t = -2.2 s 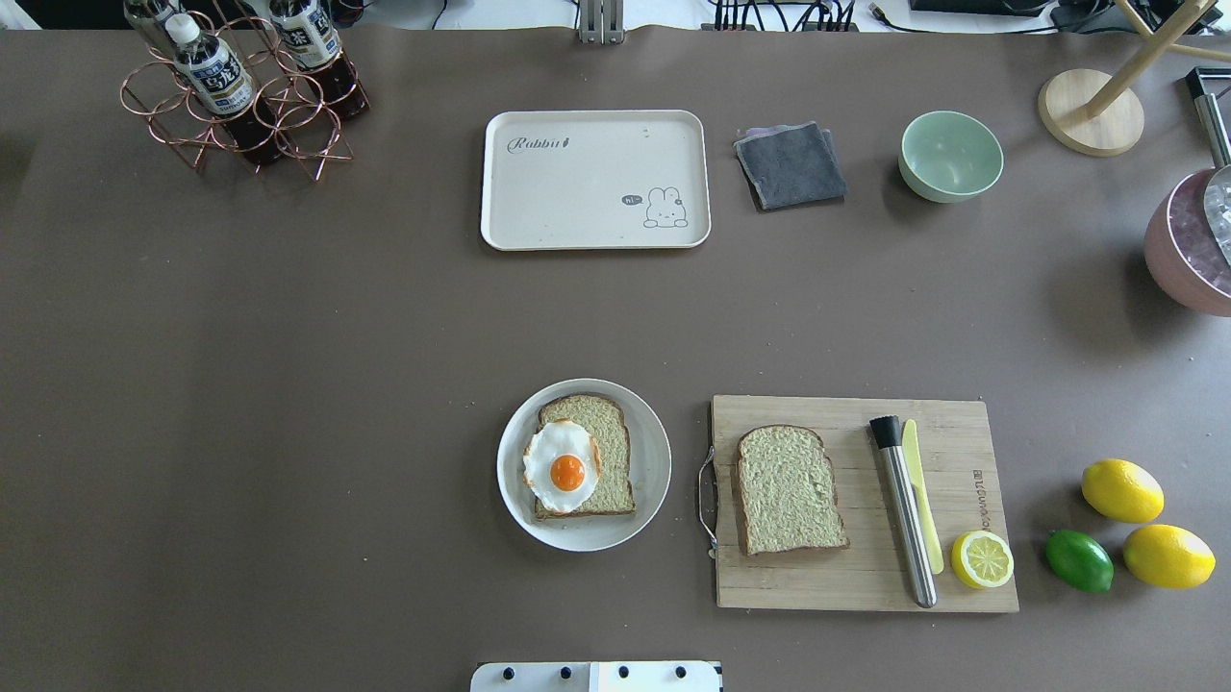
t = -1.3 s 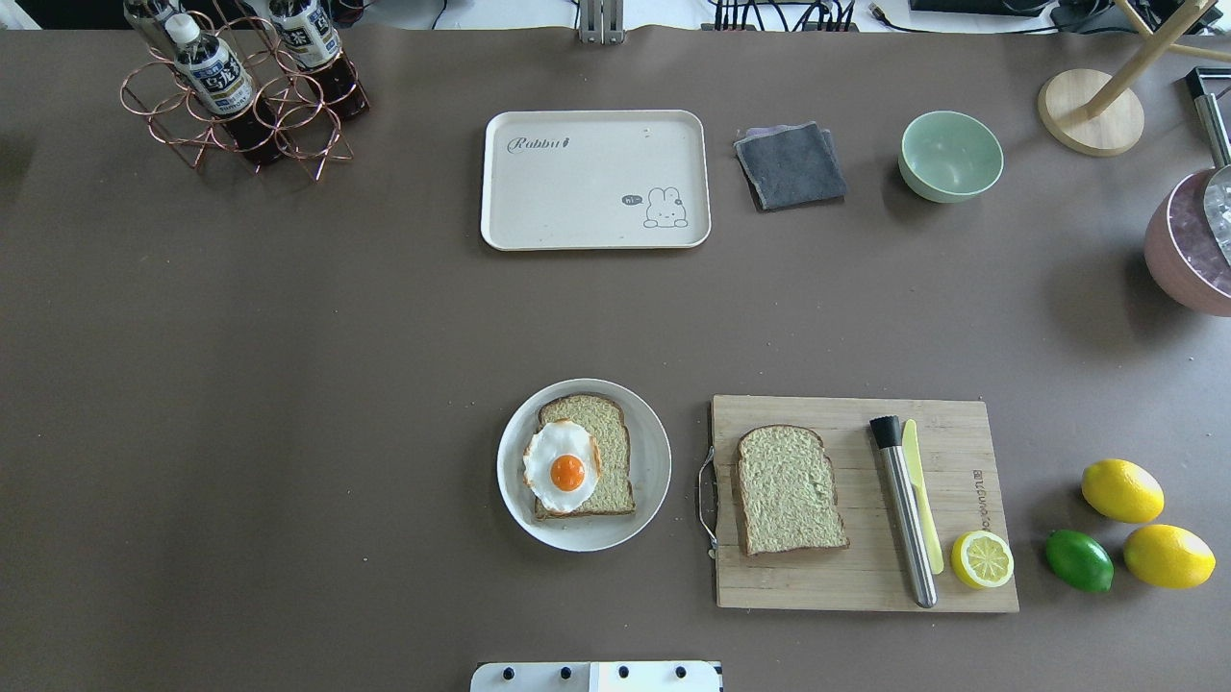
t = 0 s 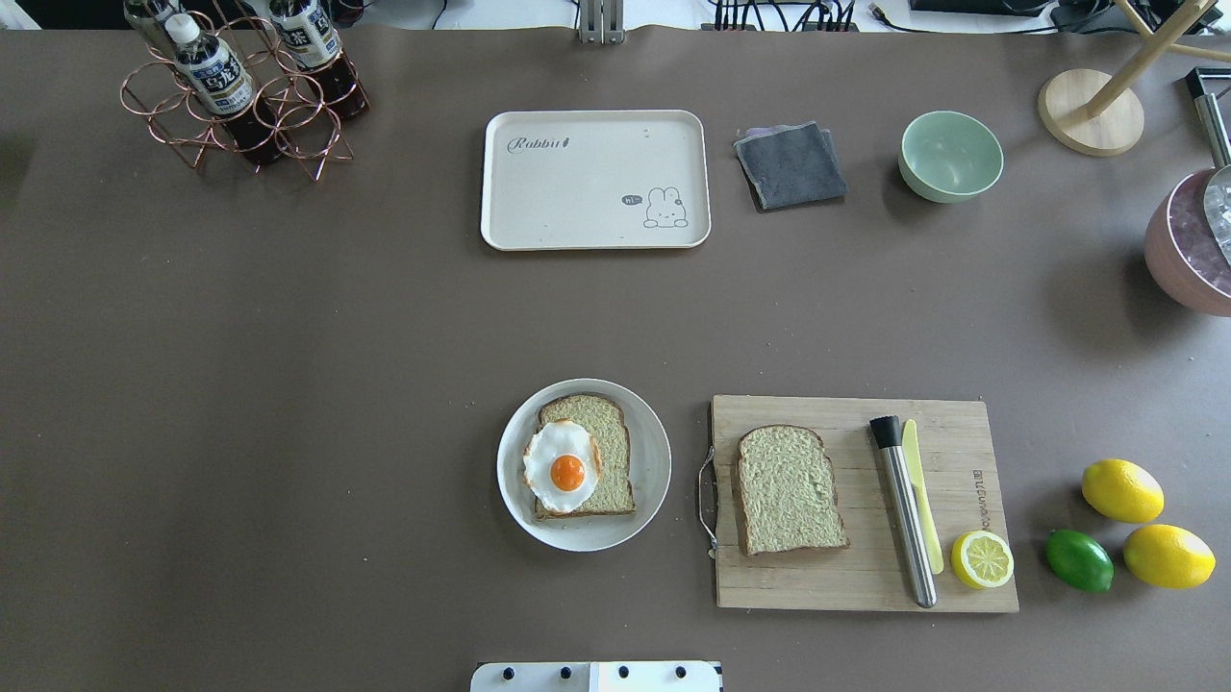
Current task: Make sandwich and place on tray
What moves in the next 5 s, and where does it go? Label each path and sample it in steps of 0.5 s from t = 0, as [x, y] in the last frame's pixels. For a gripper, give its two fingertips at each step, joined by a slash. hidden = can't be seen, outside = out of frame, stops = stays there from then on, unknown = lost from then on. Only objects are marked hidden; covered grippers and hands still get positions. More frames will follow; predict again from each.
robot's left gripper: outside outside outside outside outside outside outside outside outside outside [8, 255]/[64, 245]
robot's right gripper: outside outside outside outside outside outside outside outside outside outside [1200, 185]/outside

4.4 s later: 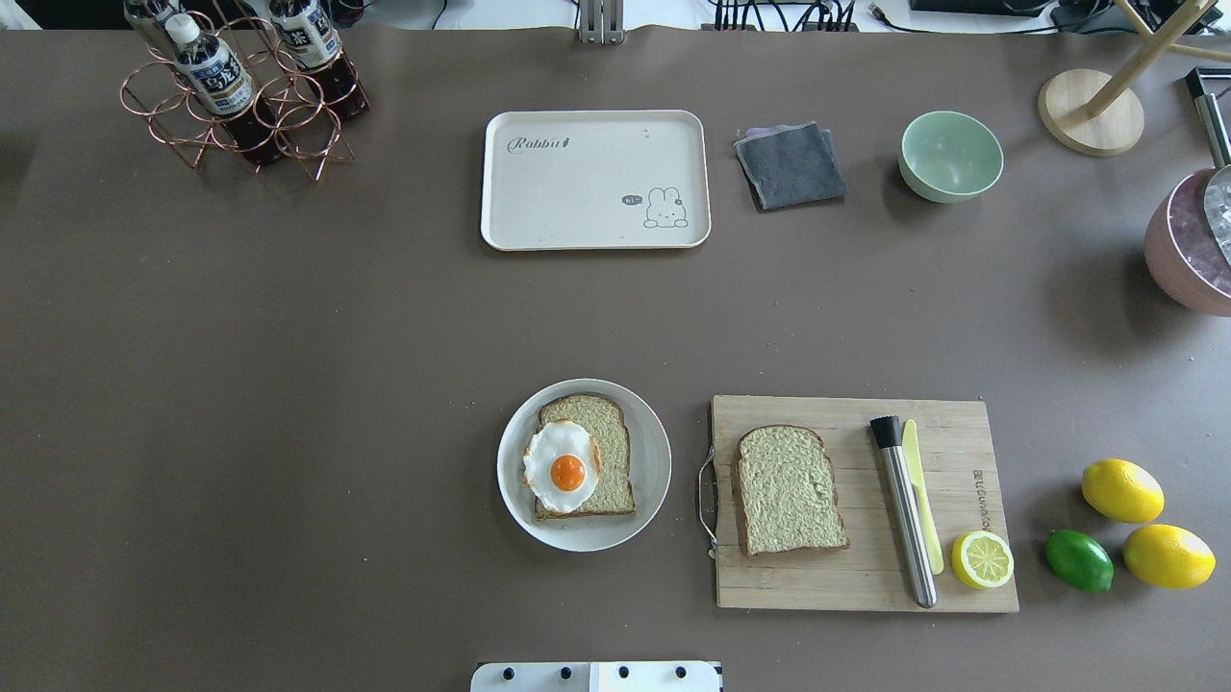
robot's left gripper: outside outside/[37, 248] [116, 251]/[172, 233] [301, 287]/[360, 262] [340, 306]/[401, 280] [341, 307]/[402, 281] [341, 309]/[402, 284] [345, 314]/[405, 289] stops
robot's right gripper: outside outside [1080, 204]/[1136, 212] [896, 284]/[954, 295] [754, 396]/[816, 399] [688, 454]/[756, 453] [720, 449]/[785, 452] [778, 462]/[843, 466] [794, 486]/[856, 488] [799, 495]/[836, 495] [810, 487]/[813, 487]

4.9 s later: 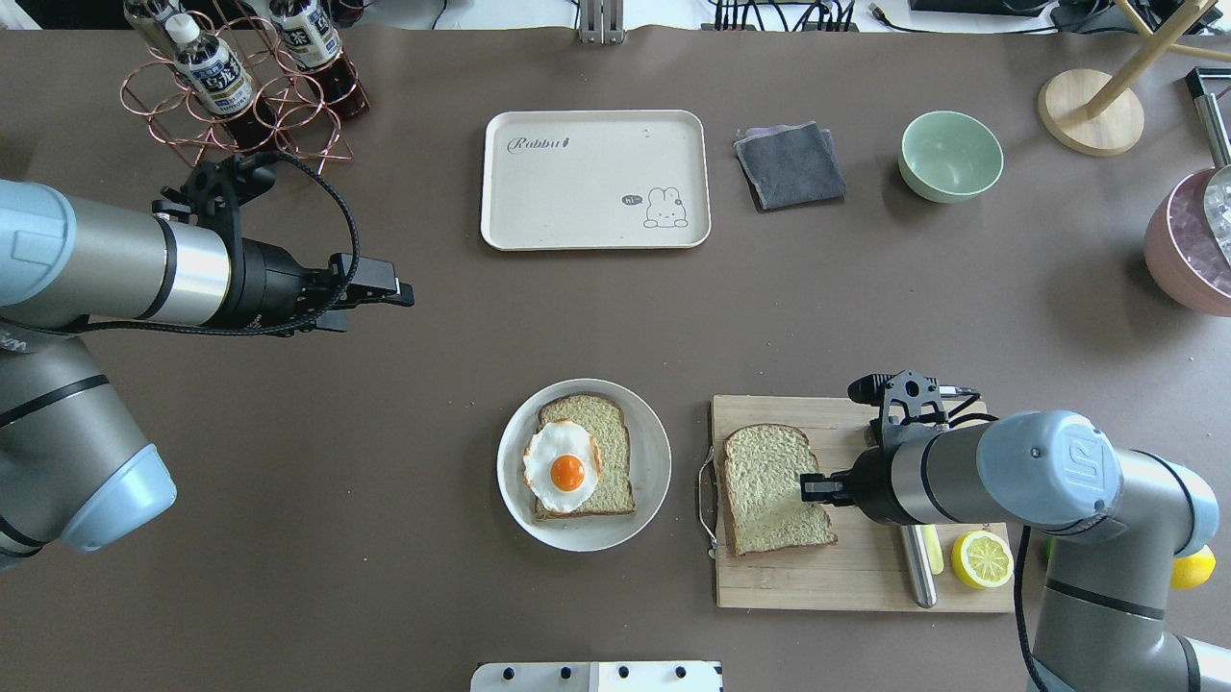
plain bread slice: [775, 490] [757, 467] [687, 457] [608, 452] [577, 449] [572, 438] stops
robot's left gripper: [349, 321]/[409, 297] [350, 321]/[411, 297] [348, 321]/[409, 298] [349, 322]/[409, 298] [350, 322]/[411, 298] [354, 322]/[415, 298] [370, 316]/[430, 293] [411, 358]/[470, 341] [461, 436]/[509, 430] [476, 464]/[510, 460] [483, 470]/[511, 467]
robot's right gripper: [812, 492]/[816, 492] [799, 470]/[803, 470] [729, 434]/[732, 434] [647, 451]/[650, 452] [611, 449]/[614, 449] [612, 429]/[616, 430] [602, 392]/[658, 400] [647, 330]/[711, 346] [714, 262]/[777, 287] [729, 254]/[791, 281] [730, 254]/[792, 280]

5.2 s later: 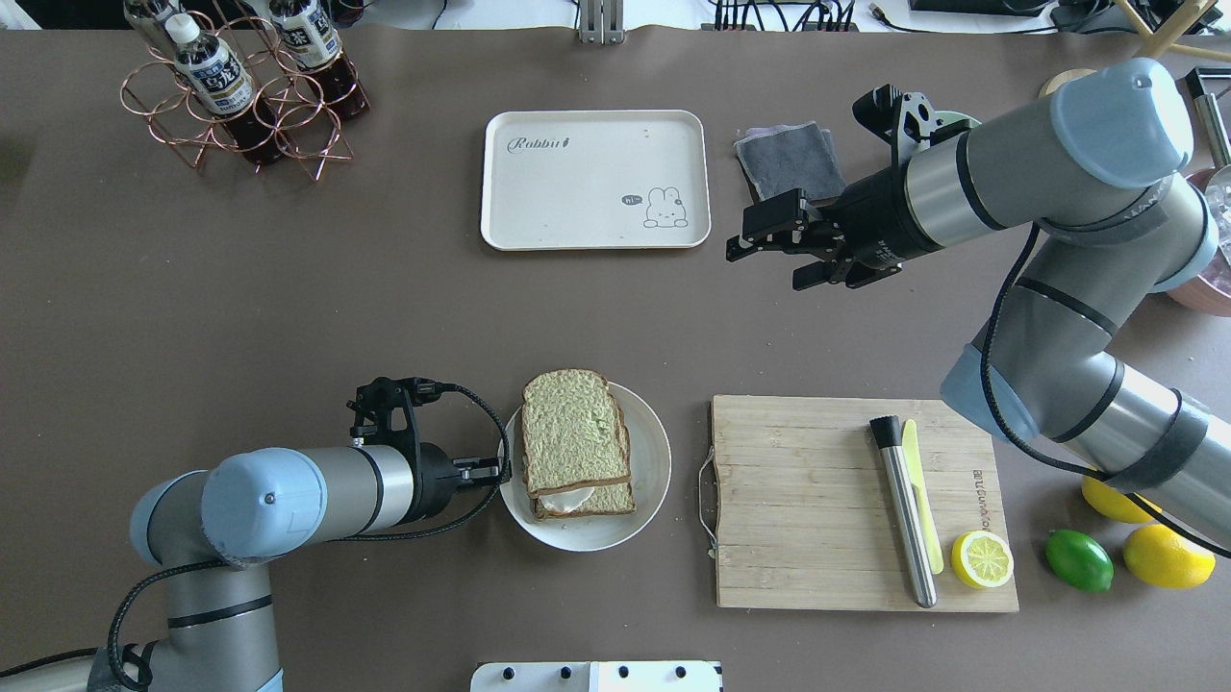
plain bread slice: [573, 432] [577, 435] [578, 424] [556, 326] [548, 206] [580, 137] [573, 139] [576, 153] stops
round white plate: [583, 465] [588, 468] [590, 459] [570, 360] [562, 235] [600, 158] [589, 158] [590, 172] stops
bread slice: [585, 457] [588, 461] [588, 452] [567, 356] [561, 238] [600, 170] [591, 168] [594, 182] stops
fried egg: [562, 465] [566, 468] [567, 459] [547, 362] [544, 241] [584, 170] [577, 168] [580, 180] stops
robot's left gripper: [486, 471]/[510, 468] [505, 470]/[507, 470] [512, 469]/[513, 469] [492, 393]/[493, 393] [478, 259]/[479, 258] [527, 197]/[529, 196] [525, 197]/[526, 196] [527, 209]/[529, 208] [497, 197]/[541, 170] [448, 182]/[499, 147] [293, 153]/[368, 128]
robot's right gripper: [731, 254]/[792, 280] [732, 255]/[794, 282] [736, 258]/[798, 284] [748, 266]/[809, 292] [756, 272]/[818, 297] [759, 272]/[820, 298] [762, 270]/[823, 296] [761, 267]/[822, 293] [764, 261]/[824, 287] [786, 234]/[846, 263] [892, 190]/[956, 211]

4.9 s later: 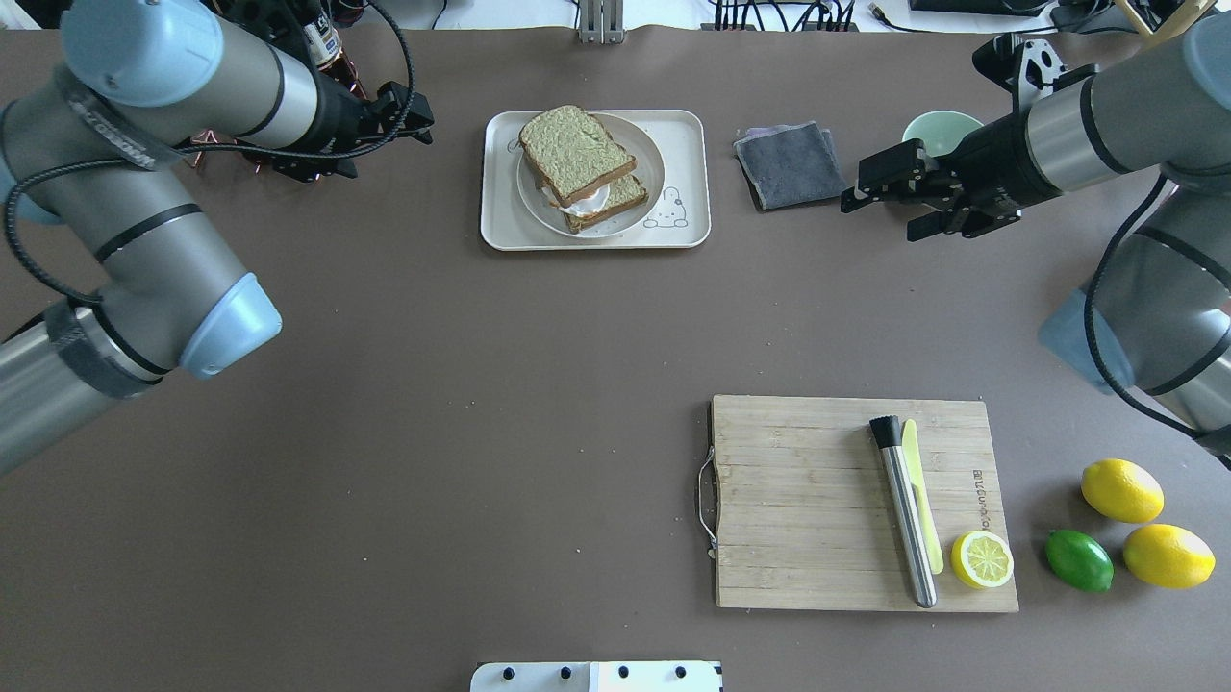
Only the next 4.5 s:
robot's left gripper: [353, 168]/[421, 137] [88, 104]/[178, 95] outside outside outside outside outside outside outside outside
robot's right gripper: [849, 204]/[911, 229] [1053, 161]/[1132, 158] outside outside outside outside outside outside outside outside

